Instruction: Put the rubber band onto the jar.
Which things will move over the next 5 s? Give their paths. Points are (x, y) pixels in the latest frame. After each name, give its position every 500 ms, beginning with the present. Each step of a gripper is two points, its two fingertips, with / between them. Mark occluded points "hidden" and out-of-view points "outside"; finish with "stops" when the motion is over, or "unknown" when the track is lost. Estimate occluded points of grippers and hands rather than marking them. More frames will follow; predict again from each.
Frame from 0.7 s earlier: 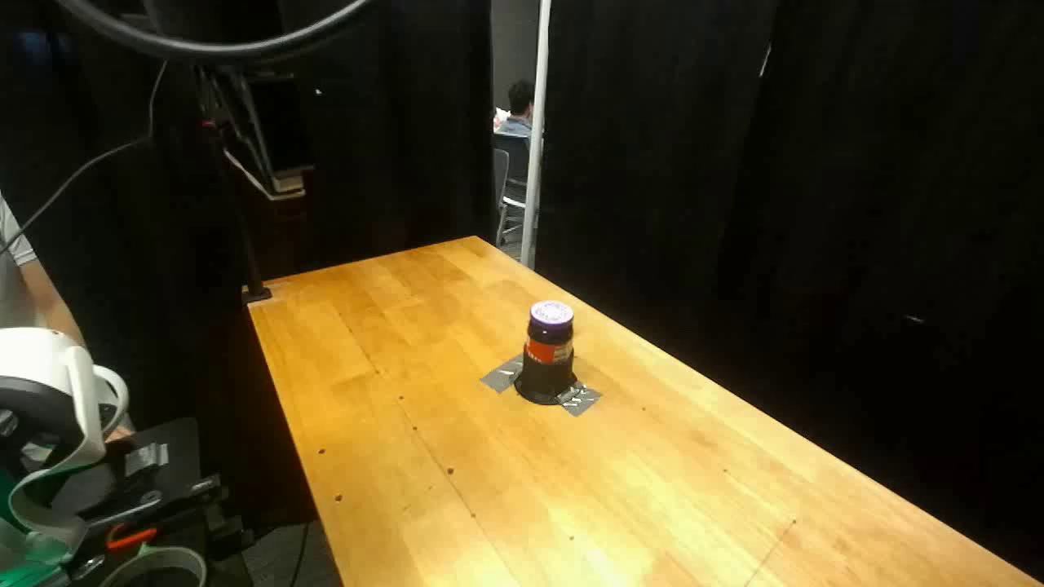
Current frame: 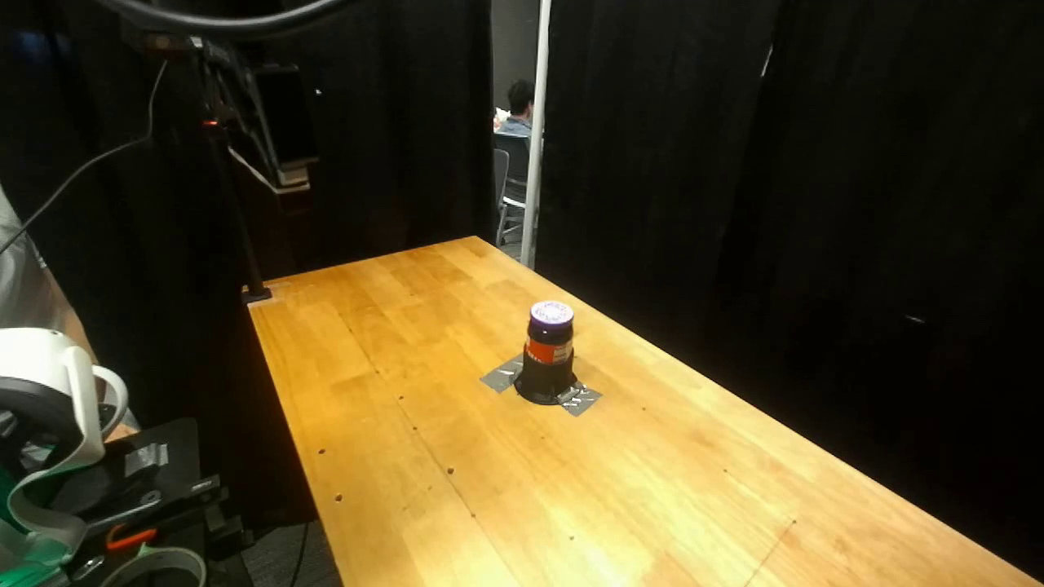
thin rubber band: (269, 171) (379, 200) (479, 229) (514, 257) (549, 286) (558, 305) (563, 310) (551, 316) (539, 323) (540, 330) (545, 334)
gripper: (300, 209)/(259, 173) (389, 214)/(346, 196) (514, 258)/(471, 240) (575, 297)/(531, 280) (581, 314)/(539, 295) (576, 331)/(538, 308) (581, 333)/(543, 309) (574, 340)/(537, 314) (548, 345)/(510, 316) (521, 358)/(499, 336) (524, 343)/(522, 341)

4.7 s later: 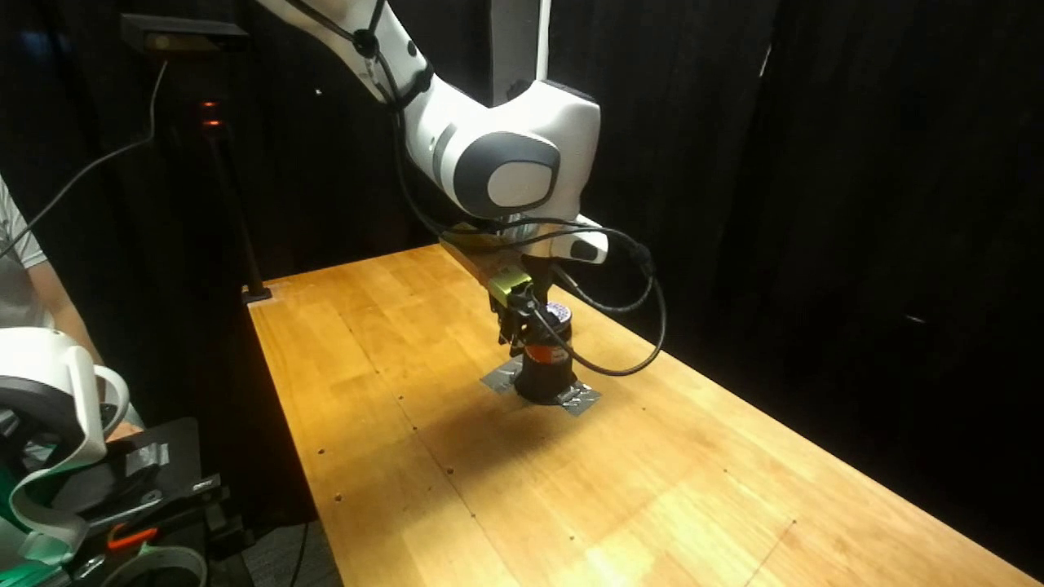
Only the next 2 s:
gripper: (515, 354)/(503, 342) (535, 342)/(532, 340) stops

